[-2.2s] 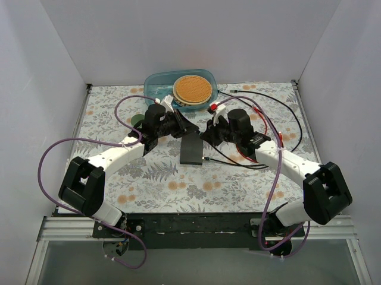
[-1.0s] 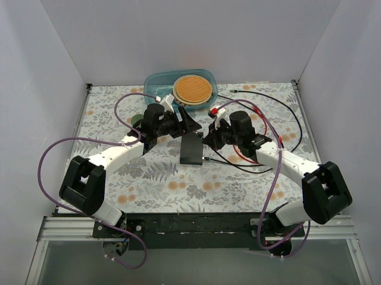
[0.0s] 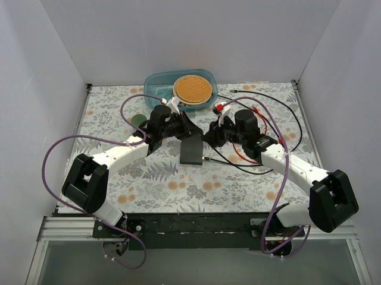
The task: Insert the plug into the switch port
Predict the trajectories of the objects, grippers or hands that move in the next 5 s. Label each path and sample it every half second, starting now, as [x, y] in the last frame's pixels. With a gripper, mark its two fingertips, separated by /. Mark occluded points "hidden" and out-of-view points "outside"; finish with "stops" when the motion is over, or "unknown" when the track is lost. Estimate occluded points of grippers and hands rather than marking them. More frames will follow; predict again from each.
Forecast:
black cable: [250, 140] [250, 140] [250, 140] [250, 140] [250, 140] [251, 140] [252, 141] [253, 143] [253, 144] [252, 147] [252, 149]
black cable: [263, 134] [263, 134] [263, 134] [263, 134] [263, 134] [263, 134] [263, 134] [263, 134] [262, 135] [259, 140] [255, 144]
robot's left gripper: [200, 131]/[202, 130] [200, 132]/[201, 131] [200, 132]/[201, 131] [200, 130]/[201, 129] [200, 130]/[201, 130] [198, 131]/[202, 129] [176, 135]/[192, 128] [174, 141]/[191, 134] [177, 138]/[193, 133] [183, 132]/[199, 127] [180, 138]/[196, 133]
robot's right gripper: [202, 137]/[205, 134] [202, 139]/[205, 135] [202, 141]/[205, 138] [203, 141]/[205, 139] [203, 141]/[206, 138] [204, 139]/[204, 139] [208, 142]/[208, 142] [212, 148]/[212, 148] [212, 154]/[212, 154] [206, 165]/[206, 165] [206, 166]/[206, 166]

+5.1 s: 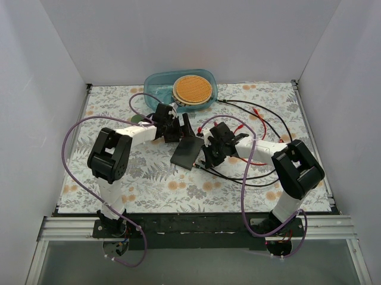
robot's left gripper: [179, 140]/[194, 135] [176, 146]/[190, 141] [177, 148]/[190, 143] [177, 148]/[190, 143] [177, 148]/[190, 144] [178, 148]/[190, 144] [178, 148]/[190, 145] [179, 149]/[190, 146] [179, 149]/[190, 146] [175, 152]/[189, 147] [171, 153]/[188, 146]
robot's right gripper: [206, 167]/[206, 167] [205, 166]/[205, 166] [204, 166]/[204, 166] [203, 167]/[203, 167] [202, 167]/[202, 167] [201, 167]/[201, 167] [201, 166]/[201, 166] [200, 166]/[200, 166] [201, 166]/[201, 166] [198, 163]/[202, 160] [202, 153]/[213, 147]

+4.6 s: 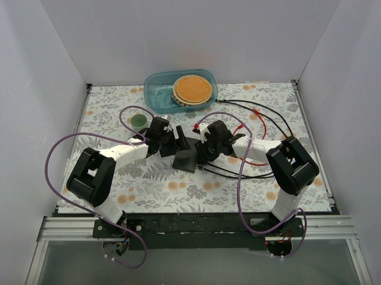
red cable: [246, 132] [246, 132] [246, 132] [246, 133] [246, 134] [246, 135] [243, 139] [234, 144] [234, 144] [233, 145] [228, 144]
robot's left gripper: [176, 153]/[190, 148] [170, 150]/[188, 143] [168, 143]/[186, 137] [168, 144]/[186, 138] [168, 146]/[186, 140] [167, 146]/[185, 140] [169, 139]/[186, 136] [188, 137]/[199, 139] [193, 139]/[201, 141] [197, 136]/[200, 137] [199, 136]/[200, 137]
robot's right gripper: [198, 162]/[203, 158] [204, 148]/[216, 142] [231, 125]/[241, 125] [222, 130]/[230, 129] [217, 130]/[223, 129] [221, 130]/[221, 130] [211, 138]/[211, 138] [203, 146]/[203, 146] [203, 146]/[203, 146] [203, 148]/[203, 148] [202, 151]/[207, 143]

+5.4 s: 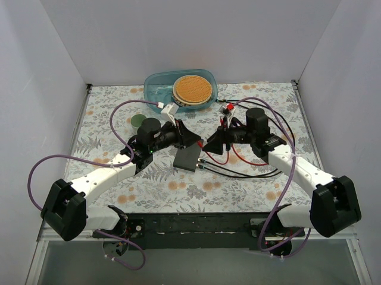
red cable: [221, 142] [221, 142] [221, 142] [221, 142] [221, 142] [226, 144] [232, 145] [240, 147] [242, 149] [240, 150] [239, 150]
red cable: [254, 150] [254, 150] [254, 150] [254, 150] [254, 150] [256, 150] [260, 149] stops
robot's left gripper: [199, 136]/[200, 137] [199, 137]/[200, 137] [198, 137]/[200, 137] [198, 137]/[200, 137] [198, 137]/[199, 138] [191, 135]/[205, 139] [174, 135]/[192, 134] [168, 145]/[186, 141] [182, 145]/[198, 143] [185, 142]/[201, 141] [182, 143]/[198, 142]
robot's right gripper: [202, 148]/[206, 141] [201, 147]/[202, 145] [200, 147]/[200, 147] [200, 147]/[200, 147] [200, 147]/[200, 147] [200, 147]/[200, 147] [208, 149]/[208, 149] [218, 151]/[218, 151] [218, 154]/[218, 154] [214, 158]/[214, 158] [214, 161]/[214, 161]

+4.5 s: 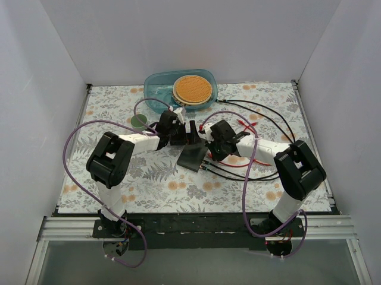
black network switch: [193, 154] [193, 154] [193, 154] [192, 154] [191, 153] [190, 153] [188, 153] stops
robot's left gripper: [185, 142]/[201, 141] [182, 143]/[198, 142] [182, 144]/[198, 143] [182, 144]/[198, 143] [182, 144]/[198, 143] [182, 144]/[198, 143] [182, 144]/[197, 144] [182, 144]/[196, 145] [182, 145]/[194, 145] stops
robot's right gripper: [214, 158]/[214, 158] [213, 161]/[213, 161] [214, 161]/[214, 161] [213, 161]/[213, 161] [211, 161]/[211, 161] [209, 161]/[209, 161] [208, 160]/[208, 160] [206, 160]/[206, 160] [205, 161]/[205, 161] stops

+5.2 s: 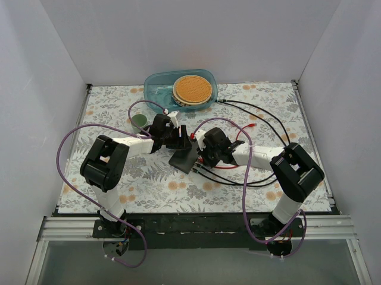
black network switch: [186, 155] [185, 156] [186, 156] [188, 155] [188, 156] [189, 156] [188, 158] [188, 160] [191, 164] stops
black cable: [253, 150] [251, 153] [250, 156] [251, 156] [251, 156] [251, 156] [252, 155] [254, 154] [259, 151] stops
red cable: [234, 151] [231, 152] [230, 153] [231, 153] [231, 153] [231, 153] [232, 153] [232, 152] [230, 147] stops
robot's left gripper: [182, 146]/[192, 146] [184, 147]/[193, 147] [183, 147]/[192, 145] [184, 147]/[193, 145] [185, 147]/[194, 145] [186, 148]/[195, 145] [187, 148]/[196, 146] [179, 154]/[194, 149] [180, 160]/[197, 153] [177, 162]/[195, 156] [175, 161]/[193, 155]
robot's right gripper: [203, 162]/[203, 162] [202, 164]/[202, 164] [204, 163]/[204, 163] [205, 162]/[205, 162] [205, 162]/[205, 162] [205, 163]/[205, 163] [205, 164]/[205, 164] [205, 163]/[205, 163] [202, 160]/[210, 153] [208, 128]/[222, 122] [238, 124]/[253, 125]

